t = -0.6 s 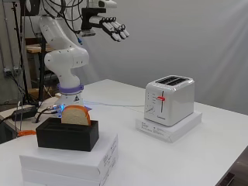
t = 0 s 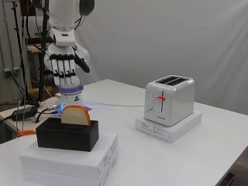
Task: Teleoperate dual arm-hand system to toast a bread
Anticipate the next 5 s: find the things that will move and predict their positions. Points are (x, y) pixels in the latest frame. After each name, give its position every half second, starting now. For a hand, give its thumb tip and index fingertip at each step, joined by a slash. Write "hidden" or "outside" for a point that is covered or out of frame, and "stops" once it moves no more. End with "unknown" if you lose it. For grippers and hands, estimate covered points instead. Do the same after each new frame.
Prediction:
slice of bread: (76, 122) (82, 116) (88, 111) (105, 100) (139, 82) (174, 63) (172, 70) (171, 76) (175, 82) stops
black slotted bread holder: (67, 134) (68, 134) (68, 133) (69, 133) (72, 134) (74, 134) stops
white paper ream: (70, 154) (70, 154) (70, 154) (71, 154) (74, 154) (76, 153) stops
five-fingered robot hand: (88, 71)/(74, 84) (88, 81)/(80, 89) (87, 91)/(86, 95) (100, 90)/(104, 90) (134, 72)/(140, 71) (168, 53)/(176, 52) (166, 63)/(175, 62) (165, 73)/(174, 72) (164, 59)/(188, 65) (161, 68)/(180, 74) (152, 79)/(169, 87)

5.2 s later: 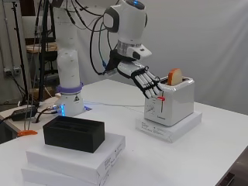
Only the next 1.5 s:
slice of bread: (175, 82) (175, 82) (175, 87) (175, 91)
red toaster lever: (161, 99) hidden hidden (160, 110)
five-fingered robot hand: (146, 80)/(163, 89) (158, 98)/(173, 105) (157, 111)/(170, 120) (156, 122)/(167, 133)

